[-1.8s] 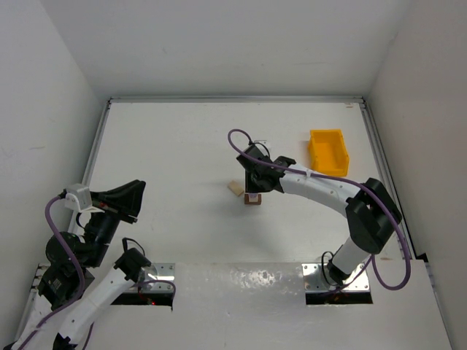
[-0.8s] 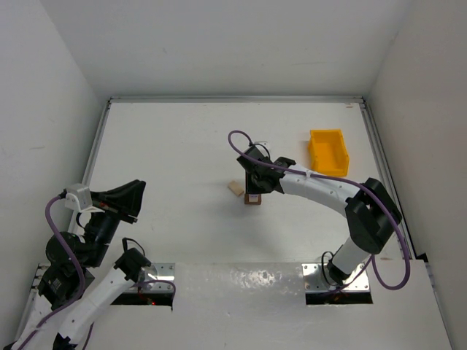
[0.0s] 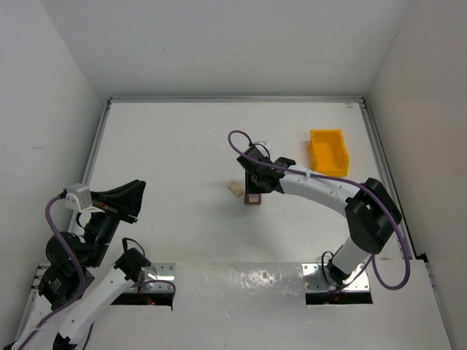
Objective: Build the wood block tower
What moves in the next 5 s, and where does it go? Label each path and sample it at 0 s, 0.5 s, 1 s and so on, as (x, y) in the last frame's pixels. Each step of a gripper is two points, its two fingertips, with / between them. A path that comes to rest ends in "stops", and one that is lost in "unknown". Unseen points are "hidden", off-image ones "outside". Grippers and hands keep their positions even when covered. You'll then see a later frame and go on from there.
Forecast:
tan rectangular wood block: (236, 189) (236, 189) (236, 189) (236, 189) (236, 189) (236, 189) (236, 189) (235, 188) (226, 176) (236, 161) (251, 171)
robot's left gripper: (142, 178)/(145, 178) (143, 178)/(145, 178) (143, 178)/(145, 178) (143, 178)/(145, 178) (144, 175)/(146, 176) (141, 171)/(143, 170) (130, 168)/(132, 168) (131, 168)/(133, 168) (131, 168)/(133, 168) (133, 168)/(135, 168) (129, 173)/(131, 172)
robot's right gripper: (251, 188)/(258, 188) (251, 189)/(259, 189) (251, 189)/(258, 189) (249, 189)/(260, 188) (248, 176)/(255, 174) (231, 167)/(234, 165) (233, 183)/(240, 177) (233, 190)/(240, 184) (224, 176)/(229, 174) (229, 148)/(234, 146) (251, 168)/(257, 167)

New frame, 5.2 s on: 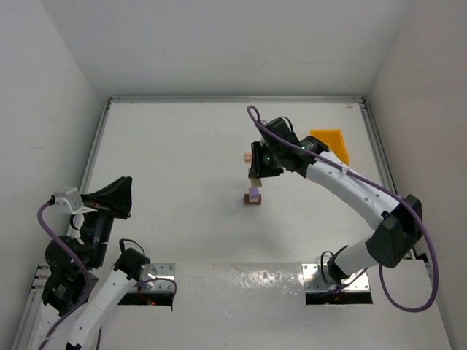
tan rectangular wood block: (255, 179) (256, 184) (254, 189) stops
robot's right gripper: (252, 174)/(257, 174) (253, 180)/(259, 180) (251, 184)/(257, 184) stops

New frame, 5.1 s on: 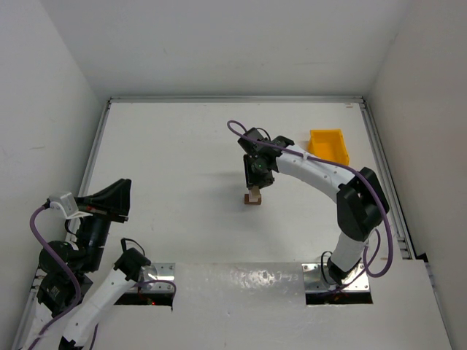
small patterned wood piece: hidden hidden hidden hidden hidden (250, 157) (250, 157) (249, 157) (245, 159) (239, 163) (239, 163)
robot's left gripper: (127, 176)/(130, 176) (127, 176)/(130, 176) (127, 176)/(130, 176) (127, 176)/(130, 176) (133, 172)/(136, 172) (148, 166)/(150, 166) (170, 158)/(171, 158) (184, 152)/(185, 152) (191, 154)/(193, 153) (209, 165)/(215, 164) (229, 159)/(238, 158)
robot's right gripper: (251, 187)/(259, 186) (250, 187)/(259, 186) (248, 187)/(261, 186) (248, 185)/(265, 183) (263, 163)/(266, 163) (263, 159)/(263, 159) (261, 155)/(267, 156) (250, 149)/(258, 151) (240, 155)/(250, 155) (242, 157)/(248, 158) (252, 150)/(261, 150)

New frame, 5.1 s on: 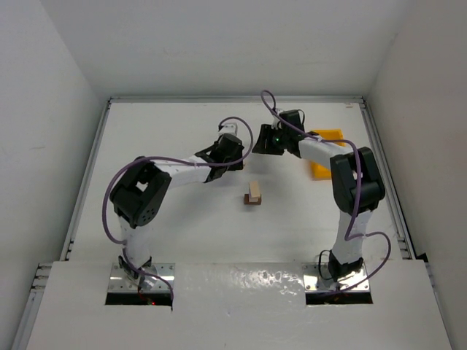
small patterned wood piece: (239, 163) hidden hidden hidden hidden hidden (235, 145) (238, 143) (239, 143) (240, 143) (243, 141)
robot's left gripper: (230, 160)/(239, 160) (233, 162)/(241, 163) (236, 164)/(239, 165) (233, 164)/(237, 164) (227, 159)/(231, 159) (226, 152)/(230, 153) (229, 147)/(233, 147) (231, 147)/(235, 147) (232, 147)/(235, 147) (228, 146)/(236, 146) (216, 143)/(228, 142)
robot's right gripper: (254, 150)/(263, 151) (257, 146)/(265, 147) (258, 144)/(266, 145) (259, 143)/(268, 144) (257, 146)/(261, 146) (243, 140)/(250, 142) (241, 138)/(246, 140) (238, 137)/(242, 140) (236, 140)/(238, 141) (237, 141)/(237, 141) (241, 138)/(242, 139)

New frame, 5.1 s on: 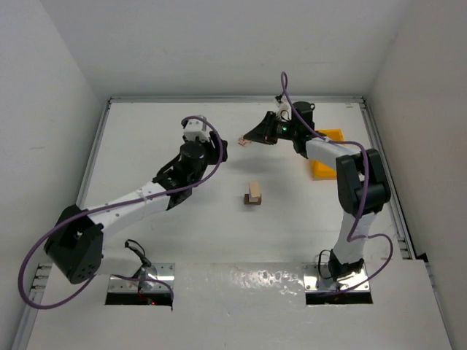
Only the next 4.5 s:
small patterned wood piece: (244, 141) (256, 161) (260, 181) (261, 186) (258, 184) hidden hidden hidden hidden hidden
robot's left gripper: (211, 141)/(224, 140) (197, 156)/(209, 155) (190, 157)/(202, 156) (192, 160)/(203, 159) stops
robot's right gripper: (245, 137)/(246, 137) (258, 153)/(260, 153) (262, 184)/(263, 183) (261, 183)/(263, 182) (255, 179)/(257, 179) (258, 179)/(260, 178) (256, 180)/(258, 180) (255, 182)/(257, 182) stops

